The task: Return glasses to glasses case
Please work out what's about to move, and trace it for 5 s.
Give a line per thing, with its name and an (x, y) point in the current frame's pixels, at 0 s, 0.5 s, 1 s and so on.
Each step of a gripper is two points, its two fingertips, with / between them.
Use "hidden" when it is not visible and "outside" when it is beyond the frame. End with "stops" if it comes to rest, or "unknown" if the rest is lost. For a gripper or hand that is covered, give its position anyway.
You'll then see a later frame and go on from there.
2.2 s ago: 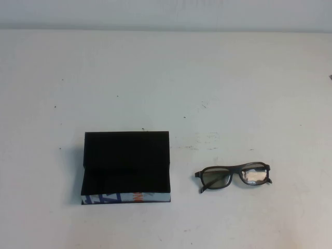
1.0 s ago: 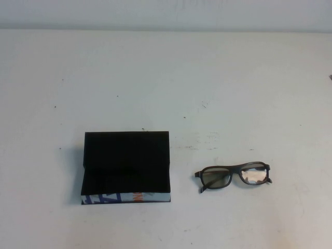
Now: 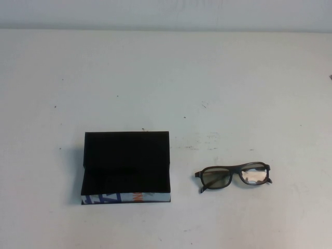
dark-framed glasses: (233, 176) (233, 176) (233, 176) (233, 176) (233, 176) (233, 176) (234, 176) (226, 178) (165, 178) (137, 180) (132, 183)
robot's right gripper: outside (296, 201)/(296, 201) (255, 189)/(257, 183) (242, 177)/(240, 160) (241, 185)/(236, 166) (237, 183)/(233, 165) (239, 186)/(235, 173) (242, 185)/(241, 182) (166, 167)/(165, 162) (131, 185)/(131, 181) (131, 184)/(130, 180)

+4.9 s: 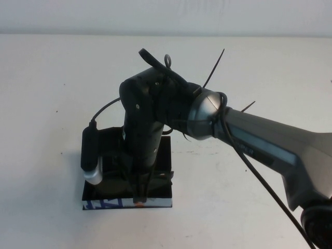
robot's right gripper: (131, 185)/(131, 182) (127, 182)/(127, 178) (128, 188)/(128, 184) (128, 191)/(128, 188) (125, 186)/(125, 182) (127, 191)/(127, 187) (128, 190)/(128, 186) (131, 190)/(131, 177) (139, 162)/(141, 148) (174, 140)/(174, 139) (160, 131)/(160, 131)

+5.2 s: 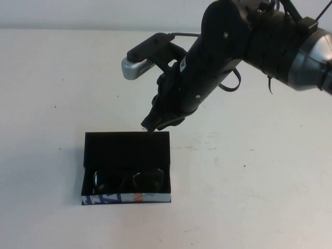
black glasses case: (127, 168) (127, 168) (127, 168) (128, 170) (129, 171) (129, 171) (127, 176) (124, 181) stops
robot's left gripper: outside (81, 226)/(81, 226) (115, 207)/(115, 207) (115, 204)/(115, 204) (114, 199)/(114, 199) (114, 199)/(114, 199) (112, 199)/(112, 199) (112, 199)/(112, 199) (112, 203)/(112, 203) (109, 170)/(109, 170) outside
robot's right gripper: (157, 126)/(157, 126) (162, 124)/(162, 124) (150, 116)/(150, 116) (139, 118)/(139, 118) (136, 126)/(136, 126) (136, 132)/(136, 132) (120, 140)/(120, 140) (127, 180)/(127, 180) (131, 187)/(131, 187) (138, 148)/(138, 148) (233, 149)/(233, 149)

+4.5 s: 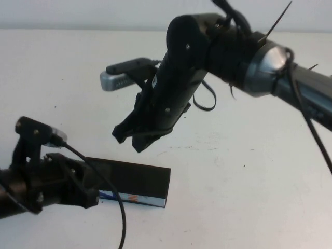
robot's left gripper: (109, 170)/(109, 170) outside outside outside outside outside (5, 236)/(5, 236) outside outside outside outside
robot's right gripper: (138, 148)/(138, 148) (233, 149)/(233, 149) (303, 221)/(303, 221) (293, 236)/(293, 236) outside outside stops

